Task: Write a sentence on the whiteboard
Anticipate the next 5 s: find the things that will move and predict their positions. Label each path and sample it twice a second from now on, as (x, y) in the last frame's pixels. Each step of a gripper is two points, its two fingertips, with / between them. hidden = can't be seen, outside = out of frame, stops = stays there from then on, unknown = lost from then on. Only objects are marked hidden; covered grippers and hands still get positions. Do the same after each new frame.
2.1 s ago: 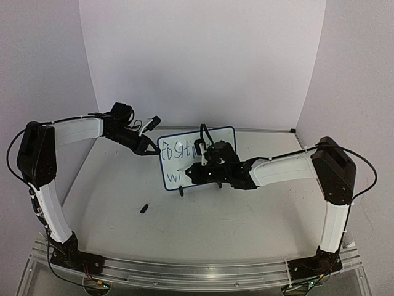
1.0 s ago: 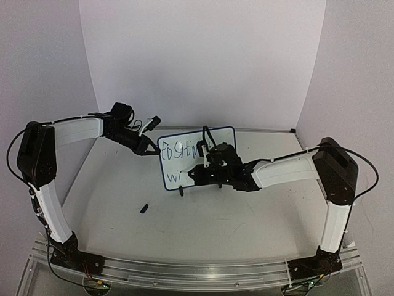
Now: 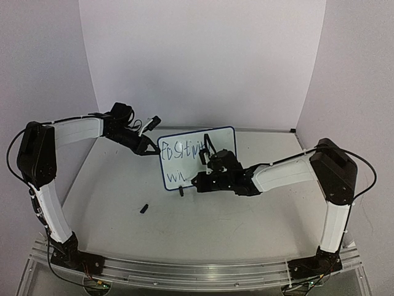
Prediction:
white marker: (196, 181) (195, 178) (197, 176) (201, 179) (202, 180) (206, 170) (205, 171) (204, 175) (208, 179) stops
right gripper: (191, 183)/(191, 180) (190, 179)/(190, 177) (192, 177)/(192, 174) (195, 181)/(195, 178) (196, 181)/(196, 179) (200, 172)/(200, 169) (200, 173)/(200, 170) (198, 176)/(198, 174) (202, 180)/(202, 178) stops

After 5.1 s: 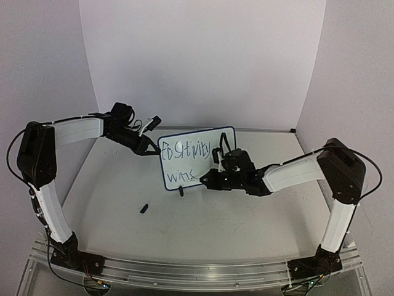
white marker: (205, 179) (215, 169) (222, 167) (220, 170) (218, 174) (218, 176) (220, 171) (220, 173) (221, 173) (224, 166) (223, 167)
right gripper: (199, 181)/(199, 178) (210, 171)/(210, 168) (217, 169)/(217, 166) (214, 172)/(214, 169) (213, 176)/(213, 173) (212, 177)/(212, 175) (214, 173)/(214, 170) (214, 175)/(214, 172) (216, 175)/(216, 172) (218, 166)/(218, 164) (217, 167)/(217, 165)

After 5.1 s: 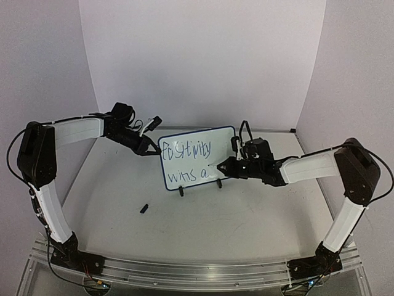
white marker: (222, 167) (223, 178) (227, 172) (226, 165) (225, 168) (226, 176) (228, 175) (232, 172) (232, 178) (234, 174) (239, 168)
right gripper: (217, 168)/(217, 165) (218, 179)/(218, 177) (221, 173)/(221, 171) (221, 167)/(221, 164) (220, 170)/(220, 167) (221, 177)/(221, 175) (223, 176)/(223, 174) (226, 174)/(226, 171) (227, 179)/(227, 177) (228, 176)/(229, 173) (233, 169)/(234, 166)

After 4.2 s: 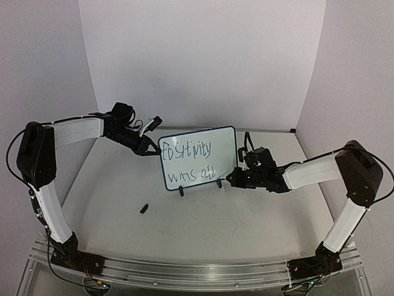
white marker: (231, 178) (236, 172) (241, 166) (246, 159) (250, 161) (254, 163) (256, 165) (257, 166) (258, 166) (258, 169) (254, 174)
blue marker cap: (144, 208) (144, 208) (144, 208) (144, 208) (144, 208) (144, 208) (144, 208) (144, 208) (144, 208) hidden (159, 211)
left gripper: (161, 150)/(161, 153) (160, 150)/(160, 154) (160, 151)/(160, 155) (159, 151)/(159, 156) (146, 162)/(151, 172) (140, 179)/(146, 193) (142, 191)/(146, 205) (144, 195)/(146, 209) (147, 198)/(147, 212) (149, 201)/(147, 212) (159, 208)/(157, 213)
right gripper: (226, 179)/(226, 177) (231, 173)/(231, 170) (236, 166)/(236, 163) (240, 160)/(241, 156) (245, 162)/(245, 158) (249, 164)/(249, 161) (251, 166)/(251, 163) (251, 167)/(251, 164) (252, 167)/(252, 164) (252, 170)/(252, 167) (247, 176)/(247, 173)

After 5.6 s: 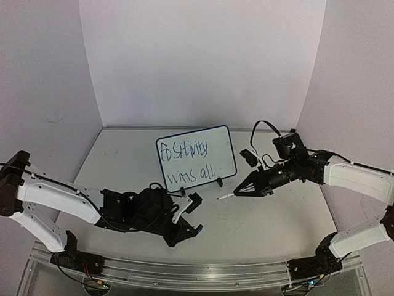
white marker: (235, 194) (230, 217) (230, 217) (230, 217) (231, 218) (231, 218) (231, 220) (230, 223) (228, 226) (226, 228) (224, 230)
blue marker cap: (199, 229) (210, 231) (211, 231) (211, 232) (211, 232) (211, 232) (211, 234) (211, 236) (211, 239) stops
left gripper: (196, 230)/(196, 234) (208, 232)/(207, 237) (208, 233)/(207, 237) (208, 233)/(207, 238) (208, 234)/(207, 239) (209, 234)/(207, 239) (208, 236)/(207, 240) (208, 237)/(207, 242) (209, 239)/(208, 244) stops
right gripper: (235, 195)/(233, 192) (230, 218)/(228, 215) (230, 219)/(228, 216) (230, 219)/(228, 215) (231, 219)/(229, 216) (231, 220)/(229, 217) (231, 222)/(228, 219) (230, 224)/(227, 221) (229, 227)/(226, 224) (225, 230)/(223, 227) (224, 232)/(221, 229)

